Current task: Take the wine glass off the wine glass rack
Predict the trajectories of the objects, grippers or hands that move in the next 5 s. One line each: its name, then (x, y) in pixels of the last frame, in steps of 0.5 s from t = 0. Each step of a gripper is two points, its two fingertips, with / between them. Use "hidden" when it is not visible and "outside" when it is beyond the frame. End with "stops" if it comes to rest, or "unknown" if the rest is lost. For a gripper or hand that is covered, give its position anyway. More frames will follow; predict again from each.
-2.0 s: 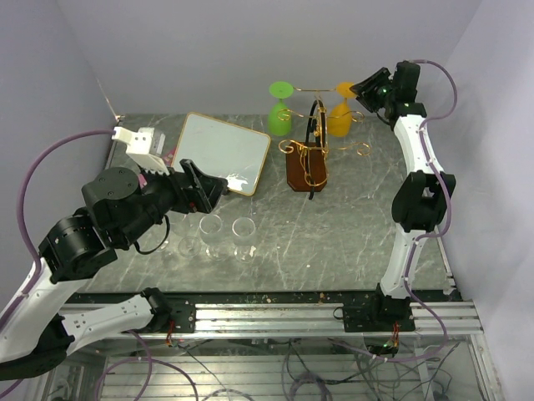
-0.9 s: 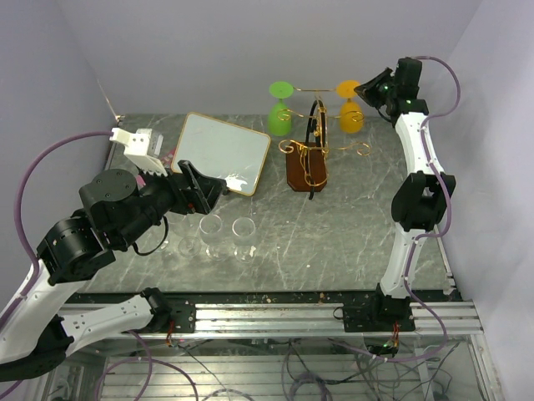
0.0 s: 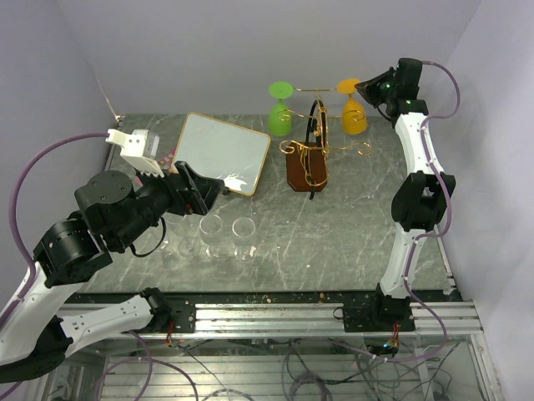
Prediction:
orange wine glass: (353, 109) (355, 105) (347, 98) (340, 102) (358, 102) (393, 107) (395, 113) (353, 135) (323, 154) (314, 158) (314, 157)
robot's left gripper: (194, 177)/(224, 180) (193, 177)/(222, 181) (191, 178)/(221, 181) (192, 178)/(222, 181) (196, 179)/(225, 182) (205, 181)/(234, 185) (236, 183)/(264, 187) (257, 173)/(279, 175) (265, 165)/(271, 165) (271, 165)/(271, 166) (264, 163)/(268, 165)
robot's right gripper: (357, 87)/(357, 87) (360, 84)/(360, 84) (354, 76)/(354, 77) (348, 80)/(348, 80) (358, 80)/(358, 80) (407, 86)/(407, 86) (410, 101)/(411, 101) (372, 128)/(372, 128) (353, 143)/(353, 143) (352, 145)/(351, 145) (356, 149)/(355, 149)

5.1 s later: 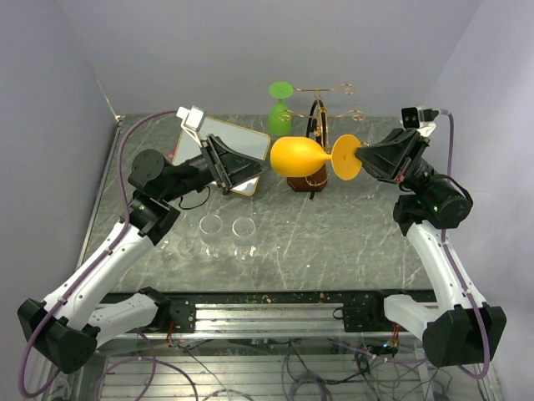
orange wine glass: (314, 157) (305, 160) (297, 160) (296, 163) (294, 177) (298, 227) (288, 234) (277, 239) (273, 242) (272, 244) (276, 246)
robot's left gripper: (266, 163)/(269, 164) (275, 163)/(267, 163) (269, 163)/(269, 163) (270, 166)/(270, 166) (280, 176)/(280, 176) (303, 226)/(303, 226) (294, 241)/(294, 241) (288, 242)/(288, 242) (285, 247)/(285, 247) (283, 246)/(285, 248) (279, 237)/(291, 245)
robot's right gripper: (355, 149)/(354, 149) (352, 149)/(351, 149) (350, 146)/(348, 147) (359, 131)/(357, 135) (391, 134)/(399, 144) (398, 137)/(408, 148) (401, 141)/(412, 152) stops

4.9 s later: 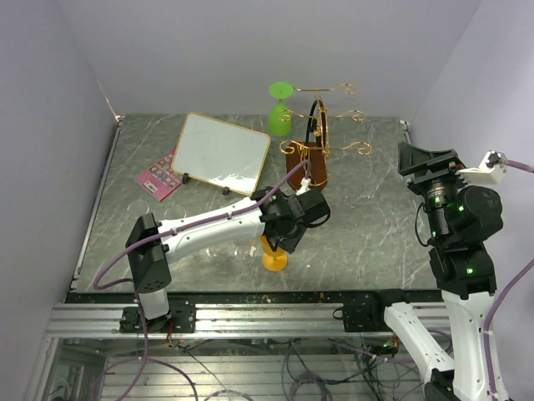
robot's left gripper: (278, 242)/(288, 248) (272, 209)/(295, 219) (250, 185)/(280, 196) (234, 184)/(265, 193) (226, 188)/(256, 196) (219, 191)/(249, 198) stops
robot's right gripper: (403, 142)/(414, 153) (396, 144)/(415, 161) (377, 121)/(403, 138) (305, 89)/(331, 98) (274, 89)/(296, 95) (279, 93)/(296, 95) (283, 86)/(299, 89) (283, 87)/(298, 91) (283, 89)/(292, 91) (286, 86)/(289, 87) (285, 84)/(288, 85)

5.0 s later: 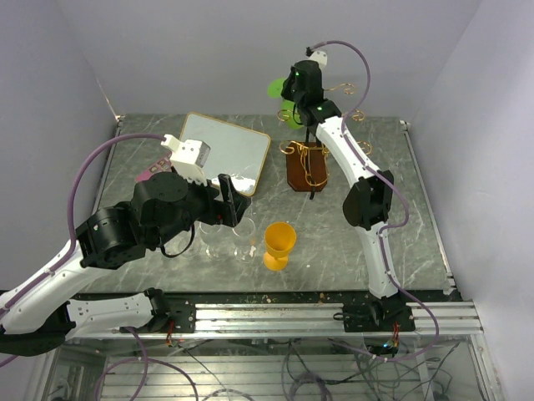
green wine glass: (288, 105) (290, 104) (291, 100) (294, 94) (294, 104) (282, 106) (282, 95) (303, 110) (333, 147) (326, 161) (315, 162)
robot's left gripper: (219, 191)/(249, 198) (219, 191)/(249, 198) (218, 191)/(248, 198) (218, 191)/(249, 198) (219, 191)/(249, 198) (220, 192)/(250, 198) (224, 192)/(254, 199) (240, 192)/(269, 200) (266, 194)/(293, 201) (283, 184)/(295, 182) (275, 171)/(280, 170)
robot's right gripper: (285, 84)/(288, 85) (290, 81)/(291, 82) (290, 80)/(291, 80) (297, 74)/(298, 75) (297, 80)/(297, 81) (280, 83)/(281, 83) (277, 72)/(278, 72) (314, 83)/(314, 83) (360, 138)/(360, 139) (359, 145)/(358, 145) (354, 147)/(353, 147)

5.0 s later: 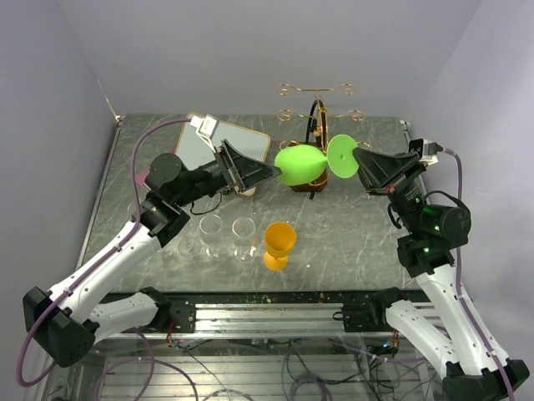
green wine glass: (315, 162) (311, 164) (307, 166) (313, 177) (333, 210) (330, 244) (317, 250) stops
robot's left gripper: (275, 171)/(279, 169) (280, 170)/(278, 169) (275, 170)/(275, 170) (287, 175)/(287, 175) (334, 216)/(334, 216) (337, 259)/(337, 259) (324, 262)/(324, 262) (319, 257)/(326, 265) (314, 214)/(337, 234) (216, 126)/(251, 134) (128, 126)/(165, 125)
robot's right gripper: (354, 147)/(353, 148) (350, 150)/(349, 151) (356, 147)/(355, 148) (398, 144)/(400, 152) (431, 159)/(438, 170) (442, 163)/(450, 174) (441, 164)/(449, 175) (438, 164)/(447, 175) (407, 154)/(437, 172) (386, 150)/(421, 156) (418, 138)/(454, 147)

